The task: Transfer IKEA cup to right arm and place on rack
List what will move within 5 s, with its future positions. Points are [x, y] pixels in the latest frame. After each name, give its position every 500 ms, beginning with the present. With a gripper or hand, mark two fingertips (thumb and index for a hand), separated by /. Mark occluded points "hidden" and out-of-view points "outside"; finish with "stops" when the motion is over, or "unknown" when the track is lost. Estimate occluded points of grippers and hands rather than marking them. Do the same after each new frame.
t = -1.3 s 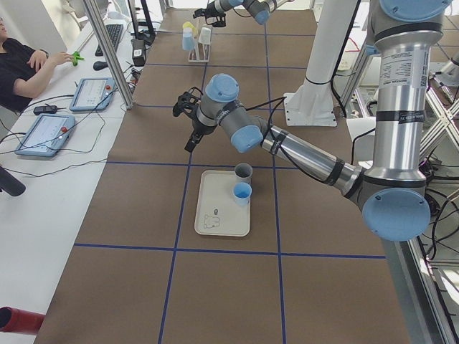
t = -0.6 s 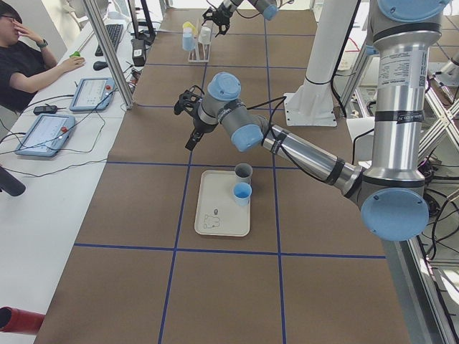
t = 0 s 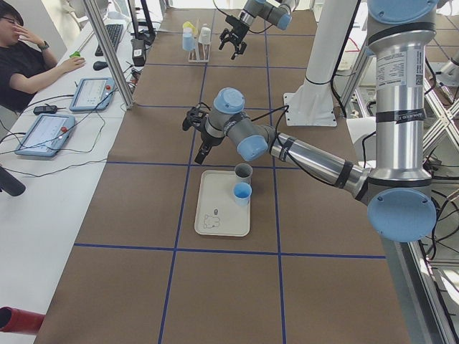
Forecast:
hand on the left: [17, 34]/[12, 26] [22, 42]/[22, 38] [27, 49]/[32, 50] [32, 56]/[42, 63] [33, 57]/[44, 64] [34, 58]/[45, 65] [39, 62]/[49, 69] [44, 67]/[53, 72] [47, 70]/[55, 75] stops
robot's left gripper: [198, 161]/[208, 144] [215, 188]/[223, 170] [234, 203]/[241, 185] [238, 205]/[244, 191] [240, 197]/[240, 196] [230, 201]/[230, 201] [211, 172]/[211, 172] [210, 117]/[211, 117] [225, 83]/[225, 83] [235, 69]/[235, 69] [239, 69]/[239, 69]
robot's right gripper: [230, 63]/[219, 54] [238, 69]/[226, 61] [239, 70]/[227, 62] [239, 70]/[227, 62] [239, 70]/[227, 63] [240, 71]/[227, 64] [242, 76]/[229, 69] [248, 79]/[233, 73] [251, 80]/[236, 74] stops

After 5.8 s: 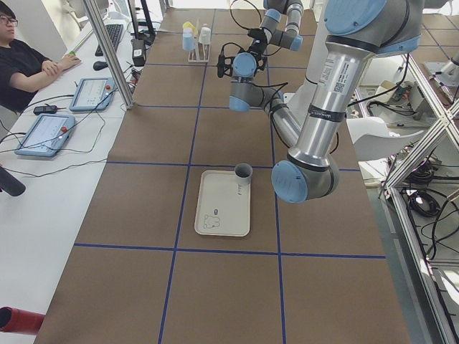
blue cup: hidden hidden hidden hidden hidden hidden [219, 57] [217, 47] [214, 33] [210, 20] [208, 18]
stick with green handle: [73, 52] [73, 52] [73, 52] [73, 52] [73, 52] [73, 49] [73, 45] [63, 40] [51, 34] [38, 28] [33, 26]
hand on the left: [47, 70]/[54, 75] [47, 70]/[54, 75] [47, 70]/[54, 75] [47, 70]/[54, 75] [47, 69]/[54, 75] [42, 62]/[52, 67] [38, 55]/[51, 59] [38, 50]/[48, 51] [39, 45]/[45, 44] [40, 40]/[42, 37] [42, 40]/[43, 36]
hand on the right: [72, 57]/[80, 59] [72, 57]/[80, 59] [72, 57]/[80, 59] [72, 57]/[80, 59] [72, 57]/[80, 59] [70, 55]/[78, 58] [69, 53]/[76, 56] [63, 52]/[70, 53] [57, 51]/[63, 50] [50, 51]/[55, 48] [48, 50]/[53, 47]
robot's left gripper: [241, 72]/[241, 71] [244, 75]/[244, 75] [244, 76]/[244, 76] [244, 76]/[244, 76] [243, 77]/[244, 71] [229, 94]/[232, 75] [207, 118]/[214, 100] [194, 154]/[206, 138] [190, 167]/[204, 151] stops
robot's right gripper: [252, 78]/[236, 72] [252, 78]/[236, 72] [252, 78]/[236, 72] [249, 78]/[238, 74] [248, 78]/[237, 74] [238, 75]/[228, 69] [228, 71]/[219, 63] [216, 54]/[208, 46] [208, 35]/[200, 29] [210, 17]/[201, 13] [209, 18]/[201, 16]

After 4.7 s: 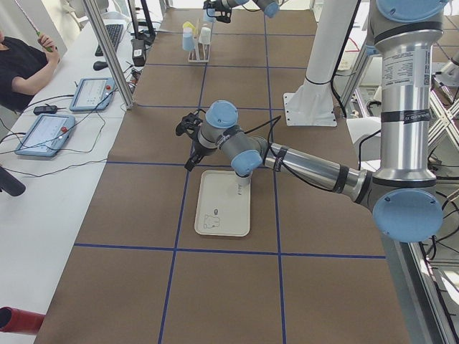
blue cup: [209, 14] [208, 21] [207, 28] [206, 32] [206, 34] [206, 36] [204, 39] stops
stick with green handle: [33, 26] [33, 26] [32, 26] [31, 29] [28, 31] [26, 34] [23, 35] [23, 34] [26, 31] [29, 29] [28, 28]
hand on the left: [41, 38]/[41, 34] [43, 42]/[44, 38] [45, 46]/[48, 42] [45, 47]/[48, 44] [45, 47]/[48, 44] [44, 46]/[47, 43] [41, 39]/[42, 36] [40, 34]/[41, 30] [42, 31]/[44, 27] [44, 28]/[47, 24] [44, 27]/[46, 24]
hand on the right: [47, 50]/[52, 47] [49, 50]/[54, 47] [51, 51]/[56, 47] [52, 51]/[57, 48] [52, 51]/[57, 48] [52, 51]/[58, 49] [57, 54]/[63, 52] [60, 55]/[67, 54] stops
robot's left gripper: [190, 167]/[204, 151] [190, 167]/[204, 151] [190, 168]/[204, 152] [190, 168]/[204, 152] [190, 169]/[204, 153] [191, 169]/[204, 153] [191, 169]/[204, 153] [190, 170]/[204, 153] [190, 170]/[204, 154] [193, 172]/[206, 155] [208, 178]/[218, 160]
robot's right gripper: [210, 16]/[202, 14] [209, 21]/[200, 19] [208, 25]/[199, 24] [208, 27]/[199, 26] [207, 31]/[198, 30] [206, 32]/[198, 32] [206, 32]/[198, 32] [207, 31]/[196, 31] [204, 31]/[192, 28] [212, 45]/[199, 35] [219, 57]/[208, 47]

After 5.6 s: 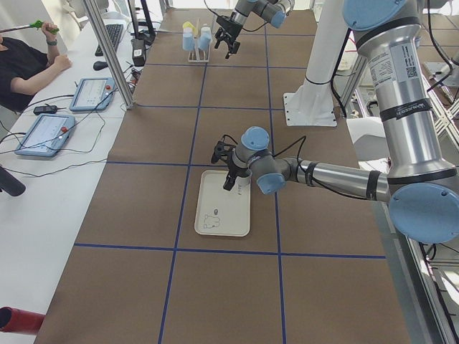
grey cup: [243, 174] [243, 174] [243, 174] [237, 171] [229, 167] hidden hidden hidden hidden hidden hidden
robot's left gripper: [224, 186]/[231, 168] [234, 187]/[240, 170] [240, 184]/[244, 171] [241, 180]/[241, 179] [227, 176]/[227, 176] [215, 134]/[215, 134] [222, 86]/[222, 86] [236, 73]/[236, 72] [241, 72]/[241, 72] [241, 76]/[241, 75] [243, 80]/[243, 79]
robot's right gripper: [225, 62]/[214, 52] [226, 63]/[216, 54] [227, 64]/[217, 55] [227, 64]/[217, 55] [227, 66]/[216, 58] [232, 77]/[219, 71] [239, 77]/[225, 73] [247, 81]/[232, 76] [252, 80]/[236, 75] stops

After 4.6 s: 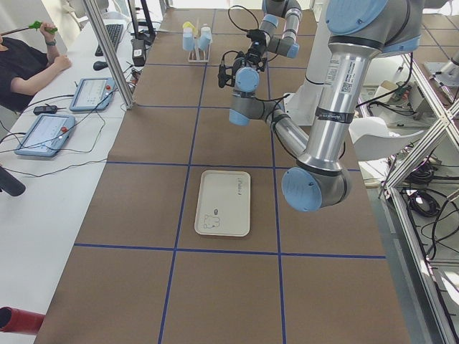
grey cup: hidden hidden hidden hidden [240, 69] [232, 63] [225, 58] [217, 52] [209, 30] [207, 20] [207, 15]
robot's left gripper: [241, 76]/[241, 76] [243, 80]/[243, 79] [243, 80]/[243, 79] [243, 80]/[243, 79] [243, 79]/[244, 78] [237, 87]/[239, 73] [218, 103]/[224, 83] [194, 130]/[204, 112] [176, 159]/[191, 143] [169, 174]/[186, 158] [169, 174]/[186, 158]
robot's right gripper: [253, 79]/[236, 74] [253, 78]/[236, 73] [253, 78]/[236, 73] [251, 78]/[237, 74] [249, 77]/[236, 74] [246, 77]/[234, 73] [237, 75]/[225, 70] [225, 63]/[215, 55] [215, 37]/[205, 29] [212, 13]/[202, 9] [214, 2]/[205, 1]

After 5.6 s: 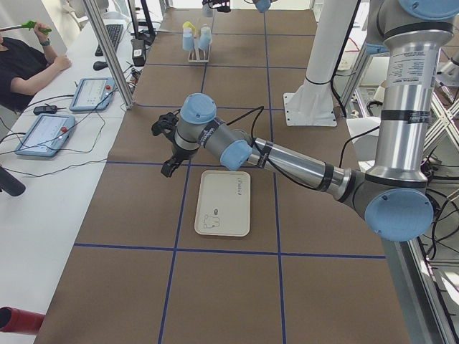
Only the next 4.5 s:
grey cup: [207, 9] [207, 14] [206, 18] [205, 20] stops
robot's right gripper: [209, 10]/[201, 10] [207, 16]/[199, 15] [207, 18]/[199, 17] [207, 19]/[199, 19] stops

